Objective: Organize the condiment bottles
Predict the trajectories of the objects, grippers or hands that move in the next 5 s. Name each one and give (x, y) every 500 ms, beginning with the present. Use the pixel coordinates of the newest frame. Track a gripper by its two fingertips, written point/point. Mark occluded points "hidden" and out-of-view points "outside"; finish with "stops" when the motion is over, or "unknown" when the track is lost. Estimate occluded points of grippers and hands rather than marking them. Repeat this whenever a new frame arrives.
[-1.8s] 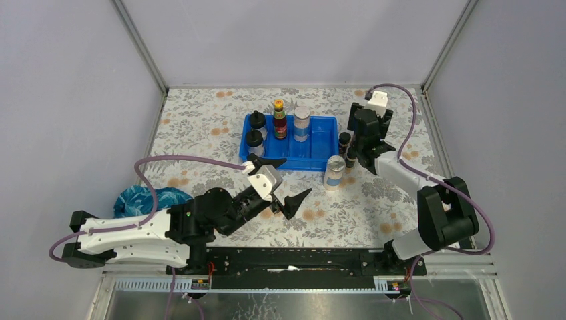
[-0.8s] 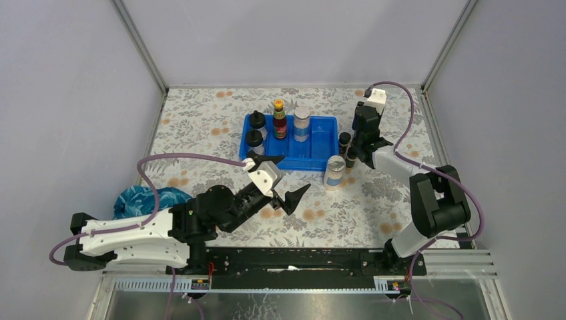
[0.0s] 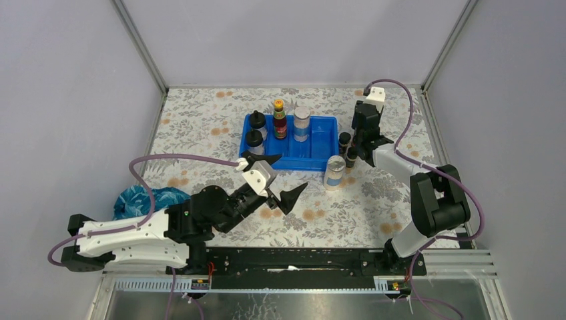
red sauce bottle with yellow cap: hidden hidden hidden (362, 104) (340, 106) (304, 120) (287, 128) (278, 132) (276, 136) stops
left gripper: (282, 156)/(308, 183) (281, 156)/(307, 182) (279, 155)/(305, 181) (273, 153)/(300, 178) (263, 150)/(291, 175) (260, 152)/(283, 182) (261, 155)/(282, 187) (263, 157)/(284, 191) stops
right gripper: (358, 103)/(373, 106) (358, 103)/(372, 106) (359, 97)/(372, 99) (362, 88)/(373, 90) (340, 88)/(350, 90) (302, 105)/(311, 107) (284, 113)/(294, 115) (274, 118)/(284, 120) (270, 121)/(281, 123) (269, 123)/(280, 125) (270, 127)/(280, 128)

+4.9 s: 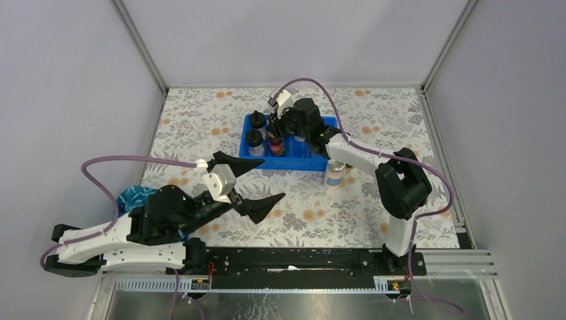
left gripper: (265, 161)/(286, 194) (265, 162)/(286, 194) (266, 162)/(286, 194) (268, 162)/(288, 195) (268, 162)/(288, 195) (268, 162)/(288, 195) (268, 162)/(288, 195) (268, 161)/(288, 194) (287, 161)/(310, 191) (302, 152)/(325, 174) (315, 150)/(335, 166)
right gripper: (270, 126)/(280, 128) (270, 128)/(280, 130) (270, 129)/(280, 131) (274, 129)/(285, 131) (274, 129)/(285, 131) (273, 129)/(286, 131) (272, 126)/(286, 130) (272, 116)/(285, 123) (292, 103)/(301, 119) (333, 118)/(354, 124) (353, 130)/(380, 133)

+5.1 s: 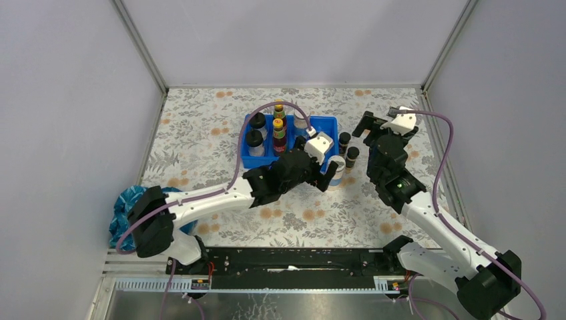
white shaker jar with silver lid: (333, 172) (333, 172) (333, 172) (333, 172) (333, 171) (333, 171) (330, 170) (327, 166) (321, 154) hidden (300, 140)
left gripper: (318, 150)/(338, 165) (324, 157)/(343, 171) (325, 159)/(346, 173) (325, 159)/(345, 172) (325, 160)/(345, 171) (325, 160)/(344, 169) (323, 158)/(341, 167) (322, 154)/(340, 163) (312, 142)/(331, 148) (298, 131)/(317, 134) (292, 126)/(311, 128)

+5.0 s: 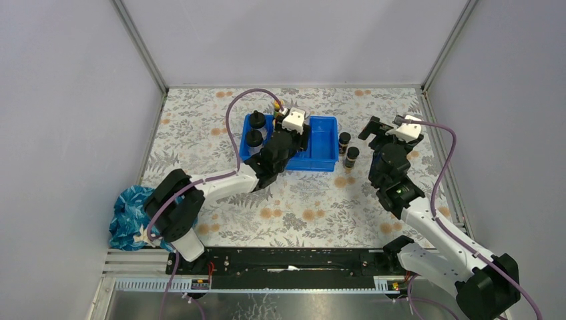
left gripper: (292, 126)/(310, 127) (291, 124)/(309, 125) (291, 124)/(309, 125) (291, 124)/(309, 125) (291, 124)/(309, 125) (291, 124)/(309, 125) (291, 124)/(309, 125) (288, 123)/(311, 124) (287, 122)/(312, 123) (293, 121)/(318, 124) (306, 134)/(332, 144)

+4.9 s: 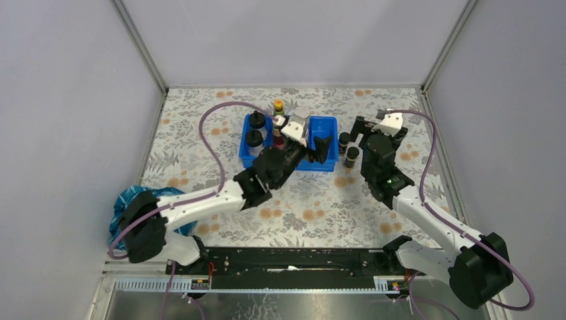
small spice jar with black cap: (344, 142) (344, 142) (344, 142) (344, 142) (344, 142) (344, 142) (344, 140) (343, 123) (337, 110) (327, 121) (324, 131)
left gripper: (306, 129)/(332, 137) (307, 171)/(332, 189) (301, 184)/(327, 203) (293, 183)/(320, 202) (291, 185)/(319, 203) (293, 186)/(321, 204) (293, 186)/(321, 205) (288, 183)/(316, 202) (282, 181)/(312, 199) (278, 179)/(308, 196) (274, 179)/(304, 195)
right gripper: (352, 138)/(378, 142) (337, 136)/(363, 139) (334, 138)/(357, 139) (335, 138)/(356, 140) (338, 139)/(352, 141) (340, 139)/(350, 140) (340, 135)/(350, 136) (340, 119)/(350, 119) (334, 106)/(344, 107) (323, 117)/(334, 118) (318, 126)/(329, 126)

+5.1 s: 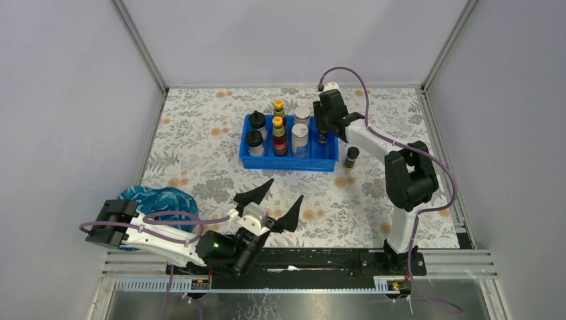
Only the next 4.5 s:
right gripper: (317, 128)/(328, 128) (315, 126)/(326, 126) (313, 126)/(328, 126) (319, 127)/(336, 128) (332, 130)/(349, 131) (343, 152)/(361, 153) (343, 162)/(361, 163) stops

